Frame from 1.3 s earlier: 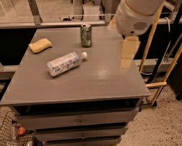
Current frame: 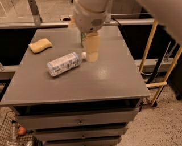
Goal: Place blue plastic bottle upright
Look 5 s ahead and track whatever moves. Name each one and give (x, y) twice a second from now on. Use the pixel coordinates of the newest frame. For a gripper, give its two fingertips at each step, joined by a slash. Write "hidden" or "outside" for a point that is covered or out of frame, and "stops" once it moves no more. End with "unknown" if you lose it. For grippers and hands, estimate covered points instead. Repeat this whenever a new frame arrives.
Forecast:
clear plastic bottle with blue and white label: (66, 64) (66, 64) (66, 64) (66, 64) (66, 64) (66, 63) (65, 63) (61, 61) (59, 57) (56, 51) (60, 43)
robot gripper with yellow fingers: (92, 62)/(69, 27) (77, 61)/(48, 32) (69, 62)/(39, 38) (73, 64)/(46, 43) (77, 65)/(54, 46) (79, 64)/(64, 51) (78, 62)/(68, 53) (75, 59)/(65, 50) (72, 55)/(61, 45) (70, 49)/(57, 39) (71, 40)/(57, 31)

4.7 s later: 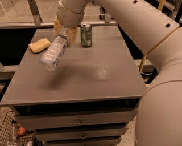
clear plastic bottle with blue and white label: (56, 50) (62, 42) (69, 37) (73, 38) (76, 39) (76, 38) (78, 38) (78, 36) (78, 37) (77, 40) (78, 42)
robot gripper with yellow fingers: (69, 47)/(56, 36) (73, 38)/(59, 30) (77, 33)/(63, 26) (74, 31)/(73, 30) (70, 29)/(84, 34) (68, 28)/(81, 32) (68, 29)/(79, 31) (68, 28)/(78, 27) (68, 30)/(78, 27) (68, 32)/(77, 29) (69, 35)/(77, 30)

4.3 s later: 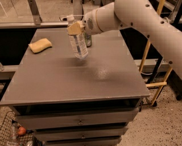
clear plastic bottle with blue and white label: (77, 39) (78, 41) (78, 44) (78, 44) (78, 43) (78, 40) (78, 36) (79, 35) (80, 39) (81, 43) (82, 44)
robot gripper with yellow fingers: (68, 31)/(77, 28) (69, 34)/(77, 30) (69, 36)/(77, 31) (69, 36)/(77, 31) (69, 36)/(77, 31) (69, 34)/(77, 28) (69, 30)/(77, 25) (71, 30)/(77, 24) (72, 33)/(78, 27) (73, 36)/(79, 30) (75, 39)/(81, 33)

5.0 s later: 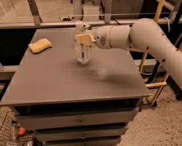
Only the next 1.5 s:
robot gripper with yellow fingers: (75, 39)/(81, 33) (76, 39)/(82, 33) (75, 41)/(81, 34) (73, 43)/(80, 34)

